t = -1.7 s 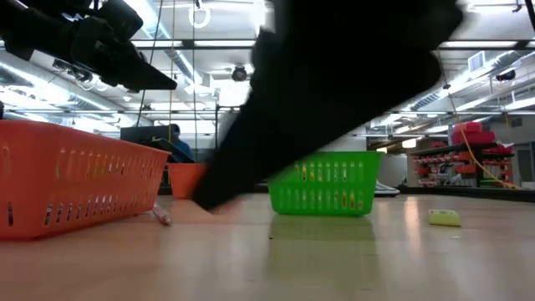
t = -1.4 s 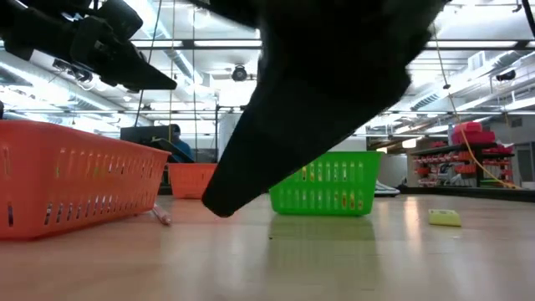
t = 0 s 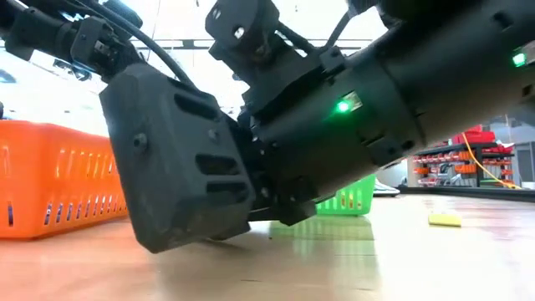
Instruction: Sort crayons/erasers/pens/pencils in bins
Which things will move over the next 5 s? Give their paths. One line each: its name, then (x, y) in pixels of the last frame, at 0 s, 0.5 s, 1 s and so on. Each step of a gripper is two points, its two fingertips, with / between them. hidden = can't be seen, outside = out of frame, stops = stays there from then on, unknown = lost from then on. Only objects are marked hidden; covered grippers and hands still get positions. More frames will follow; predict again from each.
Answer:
pencil: hidden hidden hidden hidden hidden hidden (300, 85) (333, 137) (340, 161) (345, 139) (342, 112)
robot's right gripper: (160, 223)/(191, 218) (158, 217)/(188, 214) (164, 217)/(190, 213) (175, 222)/(200, 217) (199, 226)/(202, 224) (232, 129)/(235, 129) (336, 88)/(337, 88) (349, 131)/(352, 129) (353, 161)/(356, 159) (371, 124)/(374, 122) (342, 90)/(346, 90)

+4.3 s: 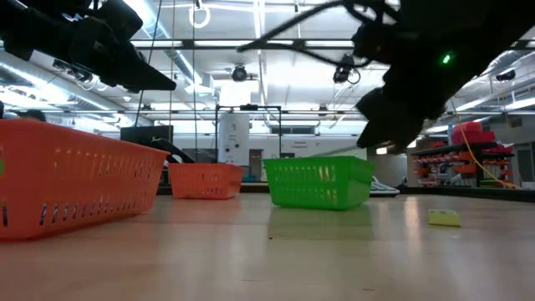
pencil: (347, 150) (343, 123) (343, 117) (344, 132) (344, 139) (342, 157) (333, 156) (333, 156) (333, 156) (317, 156) (307, 158)
robot's right gripper: (360, 148)/(363, 145) (366, 92)/(369, 92) (330, 124)/(334, 125) (339, 136)/(343, 138) (338, 138)/(342, 140) (338, 139)/(348, 143) (338, 105)/(356, 111) (330, 159)/(343, 156) (302, 82)/(311, 90) (294, 154)/(302, 153) (298, 159)/(300, 158)

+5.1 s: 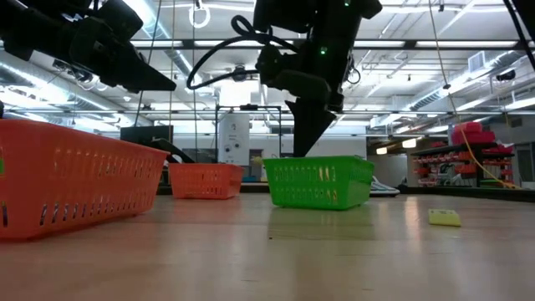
robot's right gripper: (298, 160)/(299, 159) (299, 157)/(301, 157) (299, 171)/(303, 171) (301, 164)/(303, 164) (301, 120)/(305, 121) (314, 148)/(322, 150) (288, 125)/(301, 128) (285, 146)/(295, 148) (292, 163)/(301, 163) (275, 143)/(285, 145) (304, 180)/(312, 179)

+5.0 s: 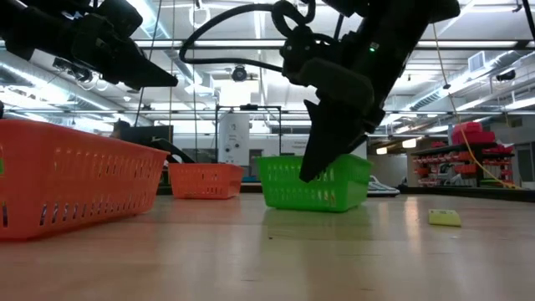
robot's left gripper: (176, 82)/(176, 81) (176, 82)/(175, 82) (176, 83)/(175, 82) (174, 87)/(173, 86) (173, 86)/(172, 85) (172, 86)/(171, 85) (170, 89)/(169, 89) (167, 95)/(167, 94) (167, 95)/(167, 94) (164, 102)/(163, 101) (165, 102)/(165, 102)
robot's right gripper: (304, 180)/(312, 179) (312, 182)/(312, 182) (322, 182)/(321, 182) (292, 135)/(292, 135) (391, 129)/(379, 128) (434, 127)/(431, 125) (470, 186)/(463, 191) (459, 217)/(450, 215) (453, 188)/(439, 189) (440, 196)/(429, 196) (419, 215)/(416, 213)

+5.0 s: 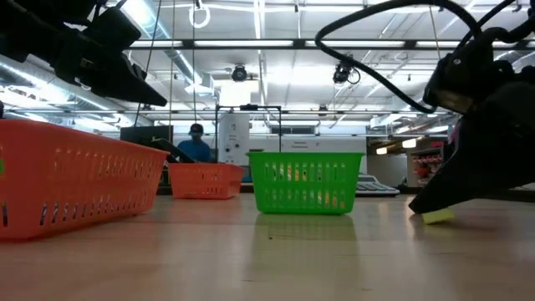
yellow eraser: (437, 215) (452, 220) (489, 226) (489, 226) (494, 223) (467, 184) (352, 99) (241, 47) (204, 36) (184, 57) (204, 91)
robot's left gripper: (165, 102)/(165, 102) (166, 103)/(165, 102) (166, 103)/(165, 103) (166, 103)/(165, 103) (166, 103)/(165, 102) (166, 102)/(166, 102) (166, 102)/(166, 102) (174, 85)/(173, 85) (177, 64)/(176, 64) (178, 61)/(177, 59) (188, 53)/(187, 51)
robot's right gripper: (419, 215)/(416, 213) (453, 220)/(442, 223) (494, 225)/(464, 226) (489, 223)/(468, 224) (474, 206)/(470, 206) (466, 163)/(466, 163) (377, 60)/(377, 60) (239, 19)/(239, 19) outside (188, 37)/(188, 37) (211, 81)/(211, 81)

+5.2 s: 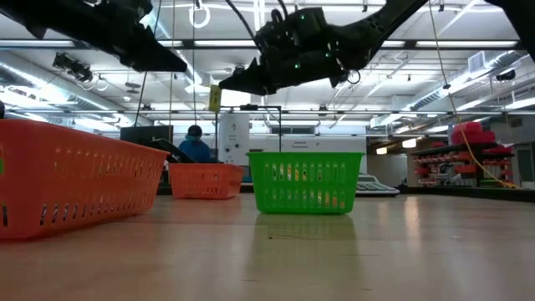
yellow eraser: (215, 99) (213, 151) hidden hidden hidden hidden hidden hidden hidden hidden hidden
robot's left gripper: (185, 66)/(186, 64) (183, 74)/(184, 73) (177, 86)/(177, 84) (163, 101)/(163, 100) (181, 70)/(181, 70) (179, 76)/(179, 75) (164, 103)/(165, 103) (165, 101)/(165, 101) (151, 95)/(151, 95) (132, 87)/(132, 86) (133, 74)/(133, 73)
robot's right gripper: (219, 83)/(219, 83) (217, 135)/(217, 135) (222, 154)/(223, 154) (227, 163)/(227, 163) (223, 162)/(225, 162) (221, 156)/(224, 156) (239, 110)/(240, 113) (313, 129)/(313, 133) (364, 117)/(361, 122) (385, 123)/(382, 128) (390, 135)/(387, 138)

